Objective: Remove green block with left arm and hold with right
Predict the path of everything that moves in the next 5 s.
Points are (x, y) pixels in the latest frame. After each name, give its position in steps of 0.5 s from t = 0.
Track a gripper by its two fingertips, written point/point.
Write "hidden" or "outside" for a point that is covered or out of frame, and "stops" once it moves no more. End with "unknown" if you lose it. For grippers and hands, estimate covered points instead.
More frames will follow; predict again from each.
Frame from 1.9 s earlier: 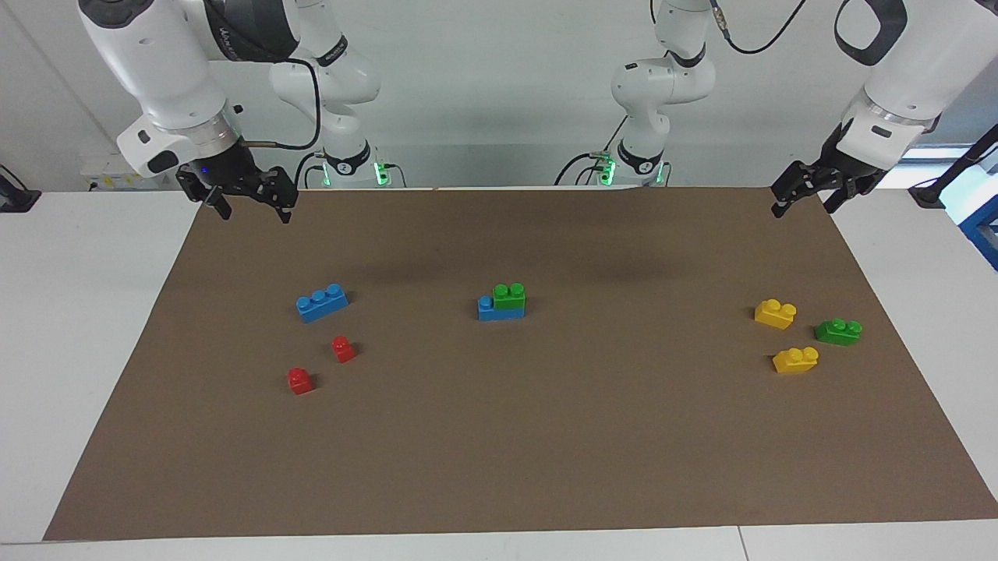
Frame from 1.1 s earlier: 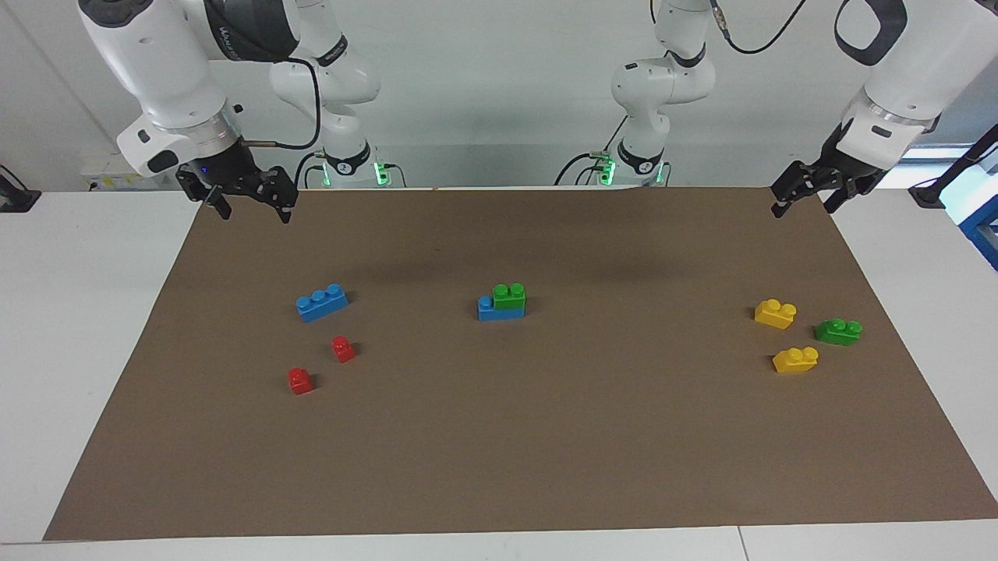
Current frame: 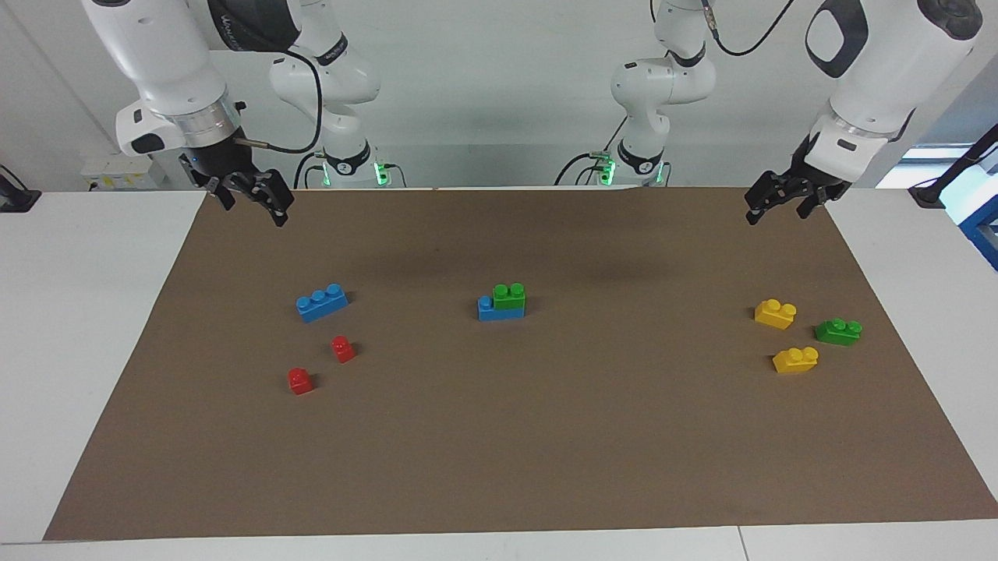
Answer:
robot's left gripper: (755, 220)/(801, 214) (712, 233)/(750, 216) (701, 239)/(727, 213) (683, 244)/(695, 212) (663, 246)/(664, 211) (628, 250)/(628, 216) (603, 248)/(601, 213) (582, 258)/(577, 222) (571, 269)/(562, 234) (555, 277)/(546, 242) (545, 283)/(537, 249)
robot's right gripper: (232, 206)/(281, 221) (279, 197)/(295, 235) (309, 201)/(311, 241) (343, 206)/(343, 244) (370, 222)/(371, 257) (388, 227)/(386, 262) (423, 235)/(424, 268) (438, 246)/(441, 280) (452, 267)/(454, 301) (458, 276)/(460, 309) (472, 285)/(474, 319)

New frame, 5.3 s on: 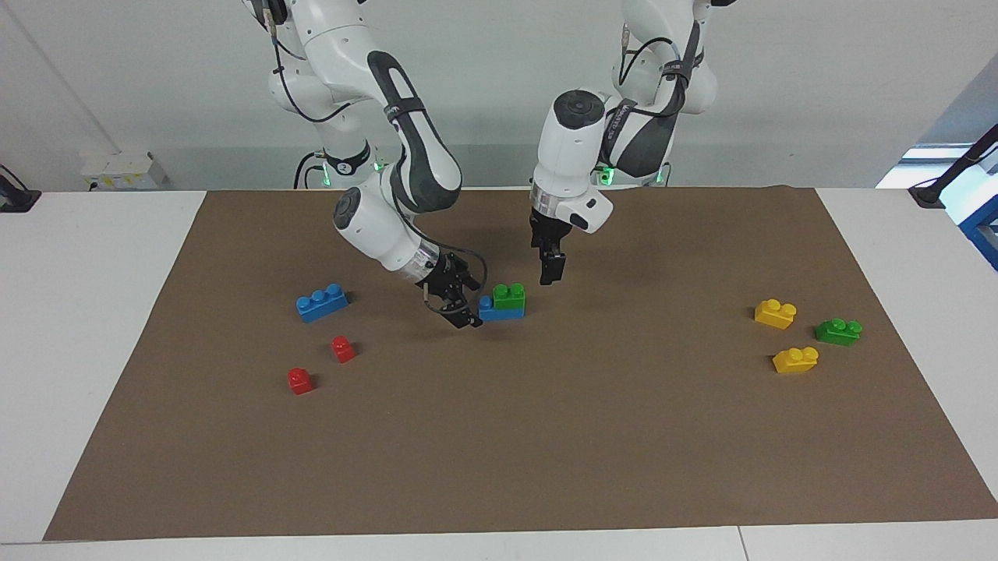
robot's left gripper: (546, 284)/(536, 249) (546, 284)/(536, 249) (545, 283)/(534, 249) (543, 282)/(531, 248) (542, 282)/(529, 248) (534, 280)/(522, 247) (534, 281)/(521, 247) (534, 282)/(522, 248) (535, 282)/(521, 249) (534, 287)/(520, 253) (530, 296)/(517, 263)
robot's right gripper: (478, 290)/(480, 324) (488, 298)/(489, 331) (492, 297)/(494, 330) (490, 297)/(492, 330) (490, 296)/(492, 328) (494, 292)/(497, 325) (493, 292)/(495, 325) (492, 299)/(493, 324) (492, 307)/(492, 320) stops

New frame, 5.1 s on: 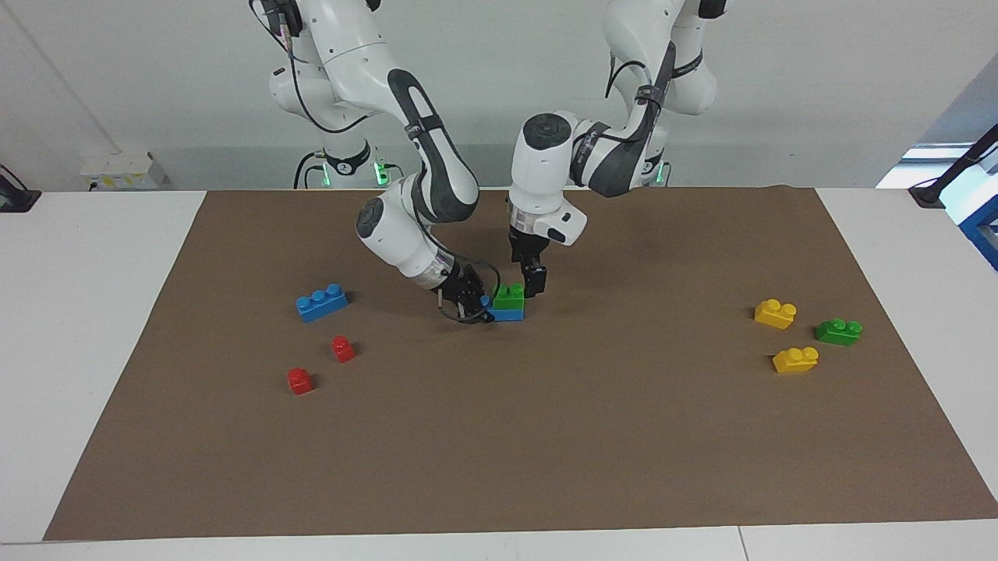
green toy block: (508, 296) (508, 297) (507, 299) (507, 299) (507, 299) (507, 299) (509, 292) (523, 266) (565, 233) (612, 231) (667, 246)
long blue toy block: (501, 310) (501, 310) (501, 311) (500, 312) (499, 313) (499, 313) (499, 313) (494, 314) (481, 316) (449, 315) (400, 314)
robot's left gripper: (529, 297)/(516, 264) (525, 309)/(513, 277) (523, 314)/(511, 282) (522, 315)/(510, 285) (515, 309)/(510, 297) (515, 309)/(510, 297) (517, 301)/(513, 289) (531, 277)/(526, 264) (575, 241)/(573, 228) (622, 241)/(622, 227) (683, 258)/(684, 244)
robot's right gripper: (492, 308)/(492, 320) (492, 308)/(492, 320) (490, 310)/(491, 322) (490, 310)/(491, 322) (490, 311)/(490, 323) (490, 311)/(490, 323) (489, 310)/(489, 323) (488, 311)/(488, 323) (472, 316)/(471, 328) (444, 315)/(443, 328) (390, 311)/(390, 325)

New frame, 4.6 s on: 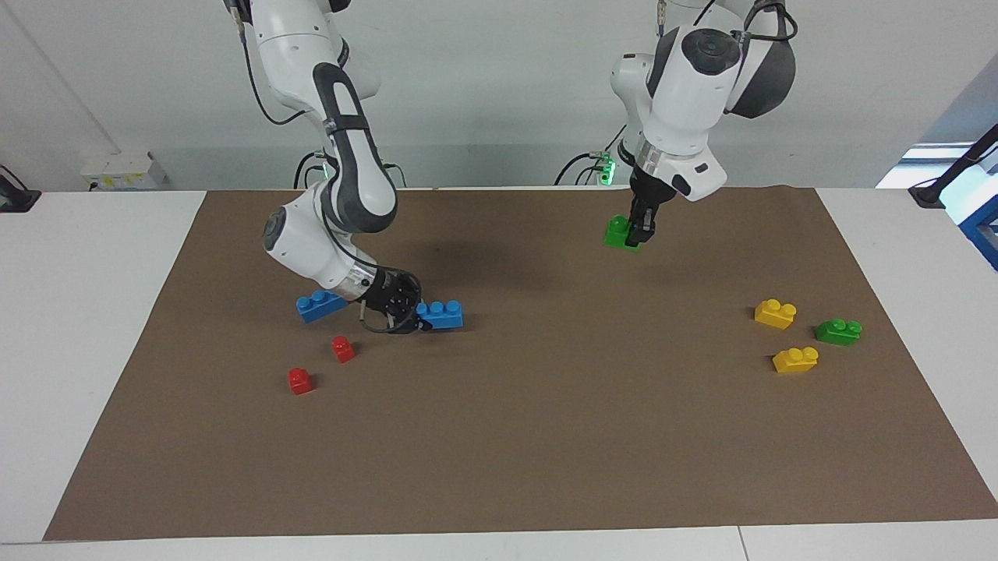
green toy block: (622, 234) (680, 250) (708, 266) (714, 288) (715, 306) (714, 319) stops
long blue toy block: (440, 315) (389, 313) (374, 313) (373, 315) (373, 316) (373, 318) stops
robot's left gripper: (634, 245)/(634, 231) (693, 261)/(694, 248) (717, 278)/(719, 266) (722, 301)/(725, 290) (723, 322)/(726, 311) (722, 332)/(726, 321) (723, 333)/(726, 322) (724, 337)/(728, 324) (726, 342)/(735, 314) (736, 334)/(747, 303) (757, 307)/(776, 278)
robot's right gripper: (429, 314)/(429, 328) (381, 312)/(381, 326) (365, 315)/(366, 328) (364, 315)/(364, 328) (364, 318)/(364, 331) (363, 320)/(364, 332) (364, 320)/(365, 333) (365, 321)/(366, 333) (372, 320)/(373, 335) (369, 313)/(371, 340) (367, 309)/(369, 342)

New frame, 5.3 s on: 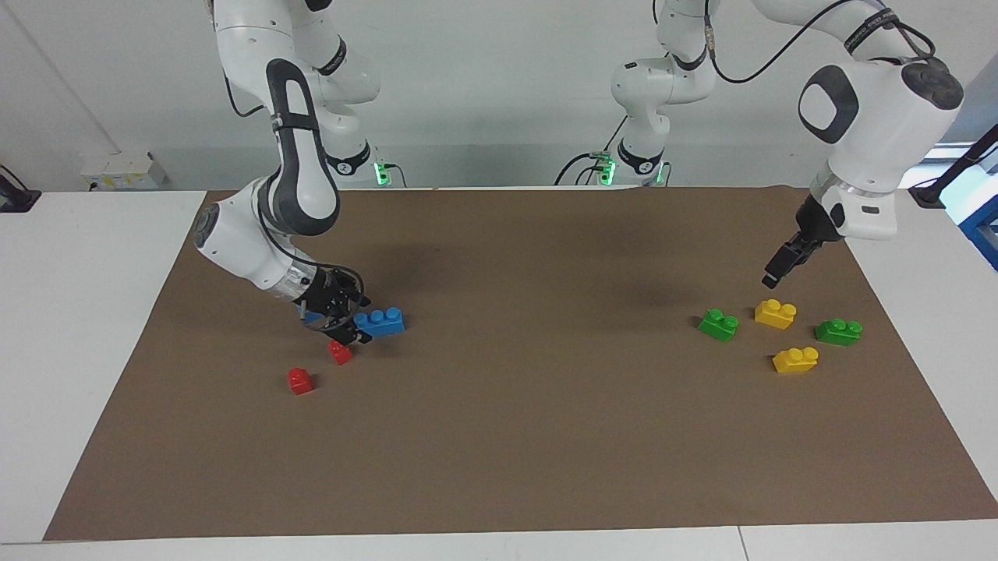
robot's left gripper: (772, 283)/(800, 260) (768, 232)/(805, 215) (762, 193)/(806, 181) (762, 189)/(807, 179) (769, 197)/(818, 191) stops
robot's right gripper: (368, 306)/(369, 340) (358, 299)/(362, 333) (320, 292)/(335, 323) (287, 290)/(320, 309) (254, 275)/(301, 283) (259, 244)/(309, 247) (224, 192)/(284, 188) (217, 207)/(278, 204) (224, 201)/(282, 198) stops

